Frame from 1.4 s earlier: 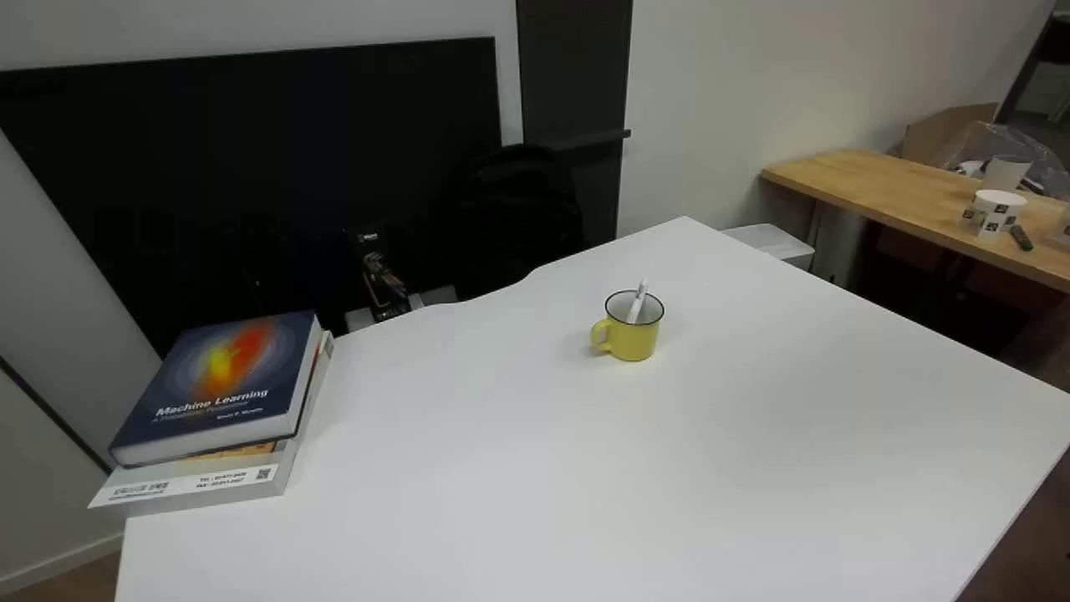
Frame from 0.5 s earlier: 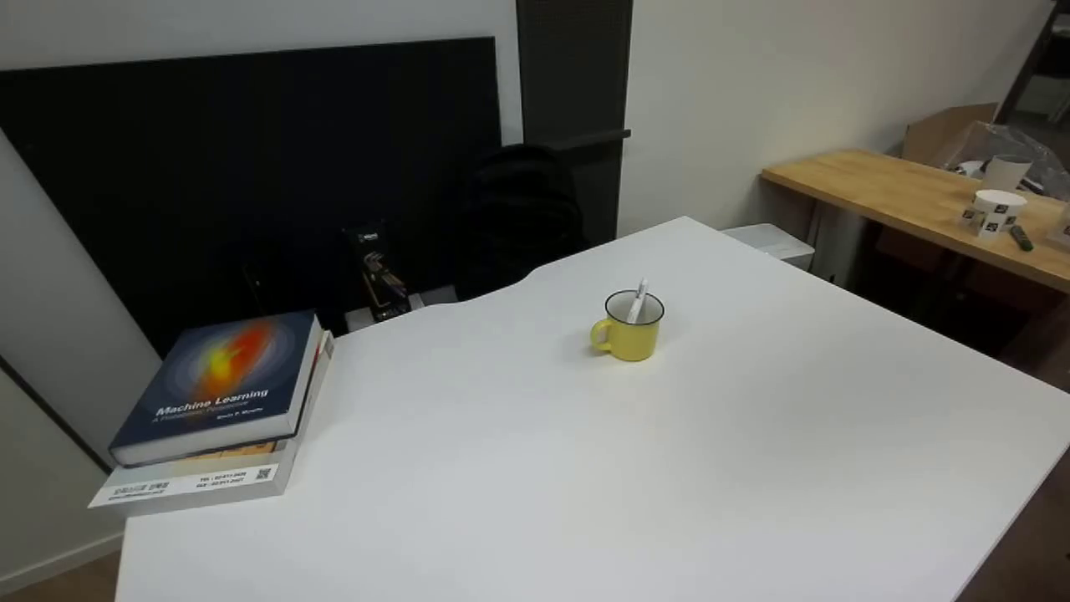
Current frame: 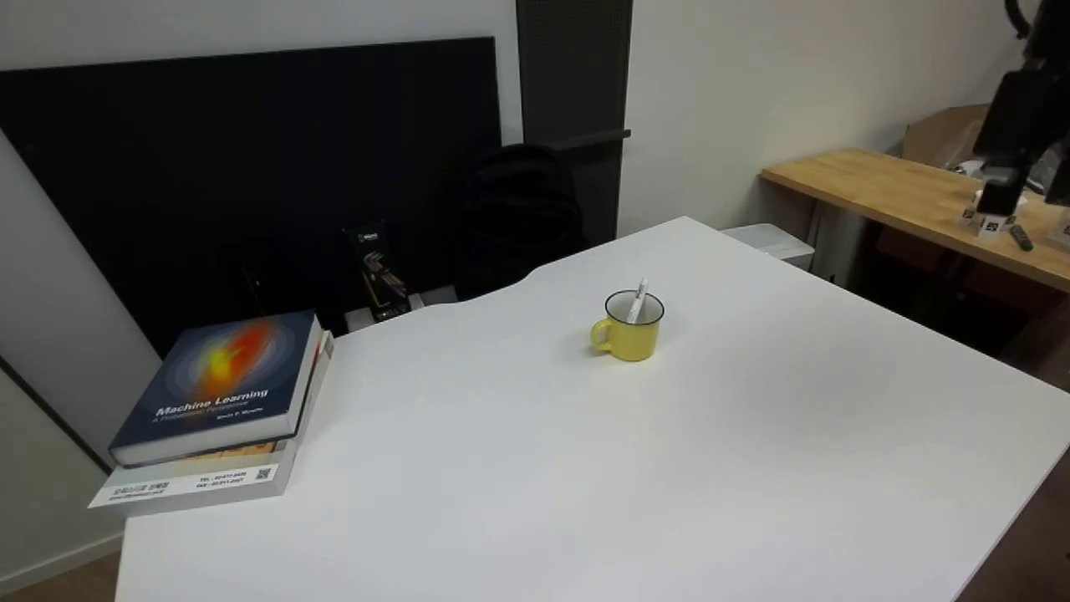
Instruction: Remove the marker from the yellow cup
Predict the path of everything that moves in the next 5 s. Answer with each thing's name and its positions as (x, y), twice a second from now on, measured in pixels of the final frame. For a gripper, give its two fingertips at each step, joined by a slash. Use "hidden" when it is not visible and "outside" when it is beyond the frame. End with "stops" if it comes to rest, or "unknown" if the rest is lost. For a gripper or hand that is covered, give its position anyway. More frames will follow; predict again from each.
gripper: (1058, 202)/(995, 212) (918, 259)/(858, 260) (817, 273)/(768, 274) (748, 267)/(705, 267) (697, 278)/(658, 278) (678, 286)/(640, 285) (677, 280)/(640, 278) (681, 285)/(644, 281) (682, 290)/(646, 285) (677, 288)/(640, 282) (673, 286)/(639, 281)

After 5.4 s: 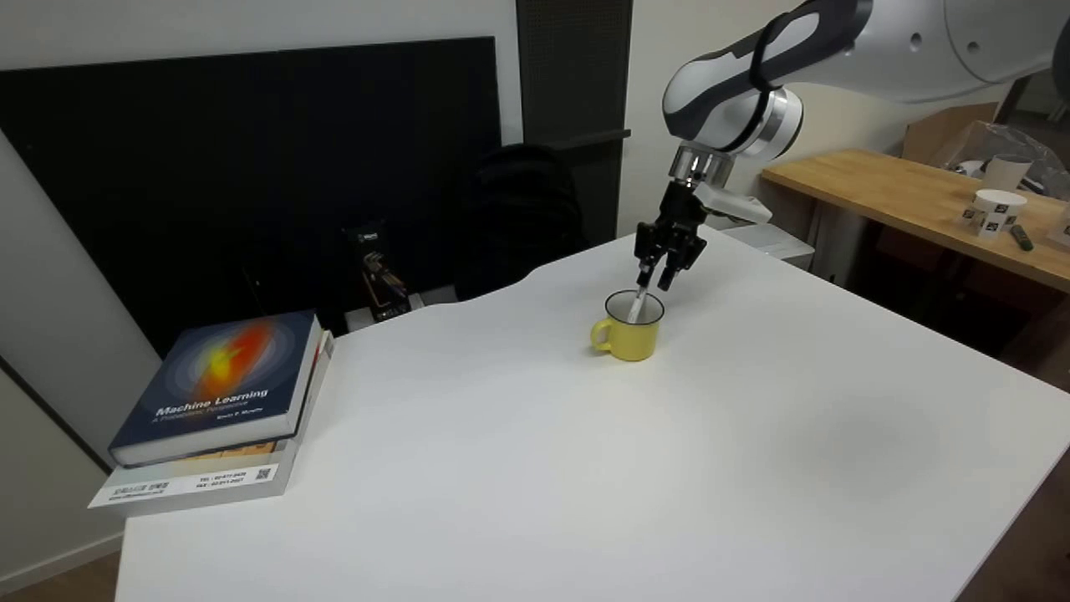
white marker with blue cap: (634, 314) (638, 312) (627, 307) (622, 267) (608, 208) (562, 189) (565, 250) (598, 341) (631, 432) (662, 468) (691, 483)
gripper: (663, 289)/(644, 286) (651, 288)/(644, 287) (635, 284)/(628, 283) (627, 241)/(620, 241) (621, 176)/(614, 176) (565, 146)/(558, 145) (548, 195)/(541, 191) (598, 299)/(593, 295) (625, 383)/(620, 382) (651, 435)/(645, 436) (670, 447)/(665, 450)

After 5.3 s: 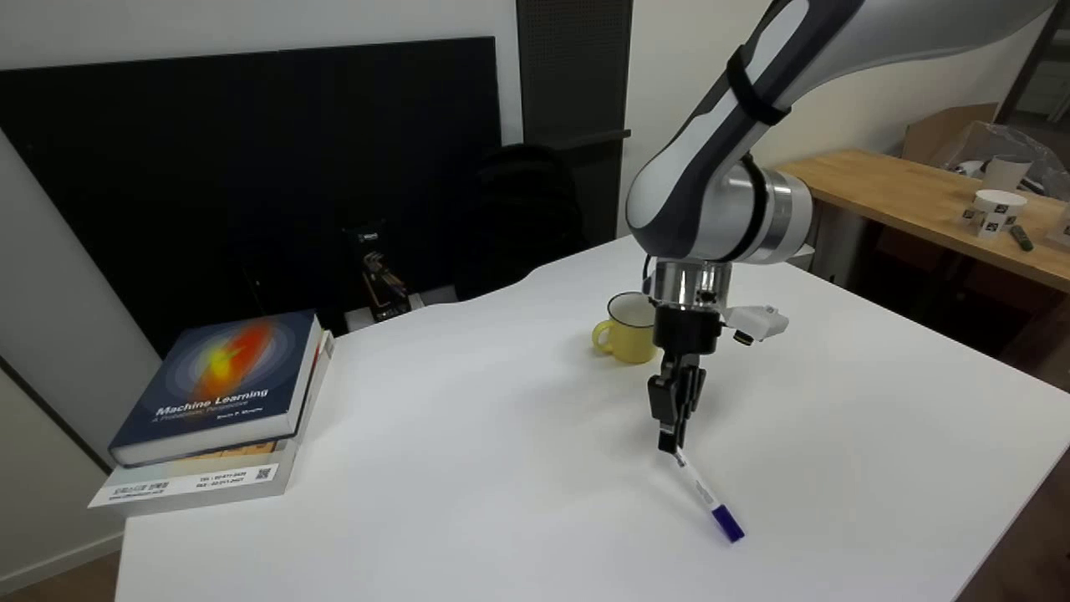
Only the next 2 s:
white marker with blue cap: (707, 492) (719, 470) stops
gripper: (674, 446)/(668, 450) (679, 434)/(674, 440) (690, 424)/(675, 440) (696, 389)/(667, 420) (702, 281)/(661, 311)

